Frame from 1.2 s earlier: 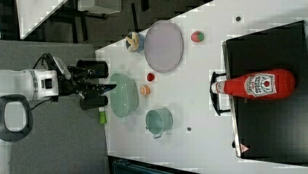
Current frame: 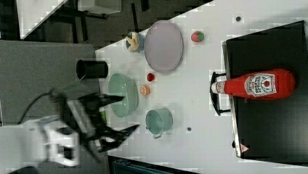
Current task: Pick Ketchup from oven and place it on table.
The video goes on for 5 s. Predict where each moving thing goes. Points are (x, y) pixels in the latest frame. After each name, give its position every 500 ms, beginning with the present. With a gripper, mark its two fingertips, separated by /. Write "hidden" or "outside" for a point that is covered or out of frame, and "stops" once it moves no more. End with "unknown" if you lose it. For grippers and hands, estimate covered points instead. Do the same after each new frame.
red ketchup bottle: (257, 85) (257, 85) (257, 85) (258, 85) (259, 87) (261, 88) (221, 82) (165, 74) (129, 81) (127, 89) (154, 95)
black robot gripper: (139, 125)/(124, 98) (185, 118)/(173, 88) (231, 112)/(223, 78) (252, 108)/(248, 74) (258, 105)/(256, 73) (264, 103)/(263, 73) (227, 95)/(222, 68) (172, 85)/(162, 61) (137, 87)/(124, 70) (136, 94)/(123, 80) (162, 101)/(151, 87)

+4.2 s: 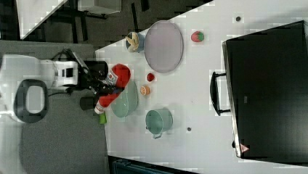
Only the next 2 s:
red ketchup bottle: (114, 87) (140, 92) (167, 97) (182, 100) (184, 99)
black robot gripper: (123, 90)/(109, 77) (148, 97)/(136, 83) (174, 104)/(164, 90) (177, 106)/(168, 90) (152, 100)/(143, 83)

